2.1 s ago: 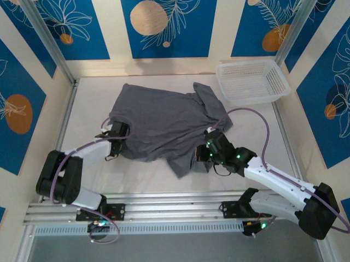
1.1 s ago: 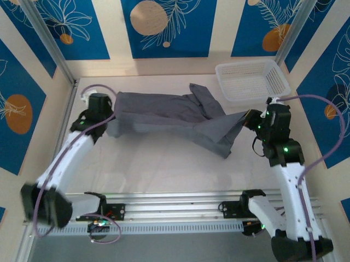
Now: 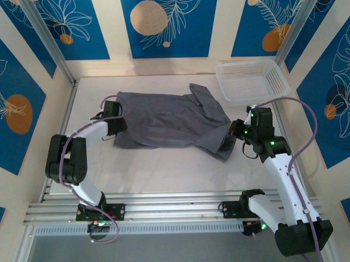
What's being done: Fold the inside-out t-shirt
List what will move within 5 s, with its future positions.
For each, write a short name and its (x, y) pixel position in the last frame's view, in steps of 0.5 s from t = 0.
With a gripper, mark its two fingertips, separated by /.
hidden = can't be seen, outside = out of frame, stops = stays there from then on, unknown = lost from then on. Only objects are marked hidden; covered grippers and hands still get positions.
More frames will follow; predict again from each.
gray t-shirt: (176, 122) (176, 122) (176, 122) (187, 102) (186, 105) (179, 94) (171, 82) (170, 94) (171, 105) (177, 129) (177, 132)
robot's left gripper: (115, 128)/(122, 125) (119, 126)/(123, 124) (120, 122)/(120, 122) (87, 79)/(87, 79) (40, 80)/(40, 80) (87, 44)/(87, 44) (58, 19)/(58, 19) (103, 89)/(103, 89) (109, 124)/(109, 124) (97, 136)/(107, 134) (110, 111)/(119, 108)
robot's right gripper: (233, 125)/(233, 125) (232, 125)/(232, 125) (231, 126)/(231, 126) (261, 71)/(261, 71) (318, 52)/(319, 52) outside outside (213, 62)/(213, 62) (222, 110)/(222, 110) (248, 132)/(257, 138) (214, 104)/(222, 108)

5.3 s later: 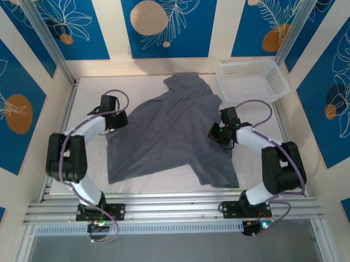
gray t-shirt: (177, 134) (174, 133) (171, 134) (171, 134) (172, 134) (173, 134) (173, 134) (175, 133) (177, 128) (178, 125) (177, 125)
robot's left gripper: (124, 122)/(124, 122) (126, 116)/(126, 115) (116, 111)/(123, 107) (99, 136)/(108, 131) (94, 157)/(104, 149) (98, 170)/(107, 163) (99, 165)/(99, 165) (102, 156)/(102, 156) (100, 142)/(100, 142) (101, 142)/(101, 142) (98, 136)/(107, 129)
robot's right gripper: (210, 135)/(211, 136) (207, 148)/(208, 149) (211, 144)/(215, 148) (215, 166)/(220, 169) (225, 154)/(225, 154) (223, 152)/(223, 152) (226, 153)/(226, 153) (229, 157)/(229, 157) (229, 136)/(229, 137) (224, 128)/(225, 128) (225, 127)/(230, 132)

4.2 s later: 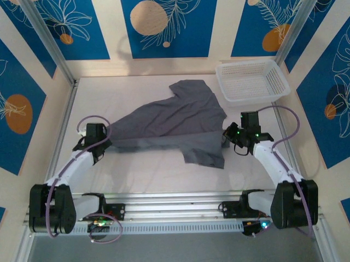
gray t-shirt: (178, 125) (177, 125) (177, 125) (176, 123) (174, 122) (174, 128) (173, 137) (172, 146) (172, 150) stops
robot's left gripper: (100, 143)/(100, 143) (99, 145)/(105, 140) (105, 129)/(115, 124) (114, 133)/(126, 130) (118, 132)/(130, 128) (126, 129)/(126, 129) (120, 158)/(120, 158) (113, 132)/(123, 129) (107, 142)/(123, 138) (118, 144)/(128, 140) (122, 143)/(132, 140)
robot's right gripper: (227, 132)/(227, 132) (222, 127)/(225, 130) (219, 144)/(225, 149) (209, 147)/(209, 147) (211, 104)/(216, 110) (200, 133)/(200, 133) (203, 160)/(205, 162) (205, 105)/(214, 107) (203, 109)/(204, 109) (202, 109)/(202, 109) (200, 110)/(200, 110)

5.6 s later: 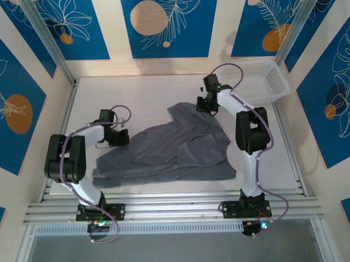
robot's left gripper: (128, 141)/(128, 141) (135, 136)/(135, 136) (130, 134)/(138, 134) (135, 138)/(135, 138) (151, 145)/(153, 146) (131, 134)/(138, 136) (131, 140)/(139, 138) (135, 137)/(135, 137) (135, 156)/(145, 159) (117, 144)/(127, 143) (118, 157)/(126, 155)

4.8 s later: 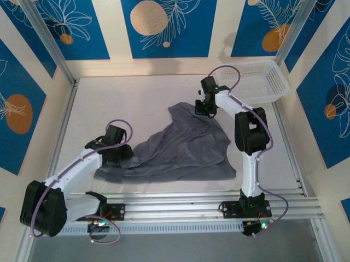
gray t-shirt: (176, 151) (177, 151) (177, 151) (172, 150) (165, 148) (162, 141) (162, 134) (160, 140) (160, 142) stops
robot's left gripper: (122, 155)/(129, 153) (120, 162)/(124, 160) (124, 166)/(126, 165) (117, 133)/(117, 133) (97, 125)/(97, 125) (95, 121)/(95, 121) (97, 113)/(97, 113) (92, 118)/(92, 118) (93, 126)/(93, 126) (97, 131)/(104, 125) (120, 130)/(130, 127)
robot's right gripper: (199, 113)/(199, 113) (199, 113)/(199, 113) (198, 113)/(198, 113) (199, 111)/(199, 111) (207, 106)/(207, 106) (209, 97)/(209, 97) (210, 94)/(210, 94) (214, 106)/(214, 106) (215, 114)/(215, 114) (211, 118)/(217, 121) (209, 118)/(218, 120)

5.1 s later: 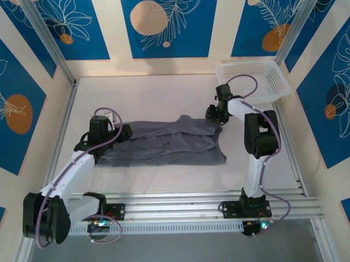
robot's left gripper: (120, 132)/(130, 129) (119, 134)/(130, 130) (120, 134)/(130, 131) (120, 134)/(130, 131) (120, 134)/(130, 131) (120, 135)/(130, 131) (120, 135)/(130, 131) (121, 136)/(132, 133) (120, 140)/(131, 137) (123, 142)/(124, 141) (128, 136)/(128, 136)
robot's right gripper: (209, 116)/(216, 118) (210, 114)/(211, 114) (216, 119)/(222, 121) (213, 119)/(221, 122) (216, 120)/(217, 121) (215, 122)/(215, 122) (205, 145)/(215, 145) (188, 129)/(196, 131) (188, 134)/(188, 134) (179, 148)/(183, 150) (198, 141)/(198, 141)

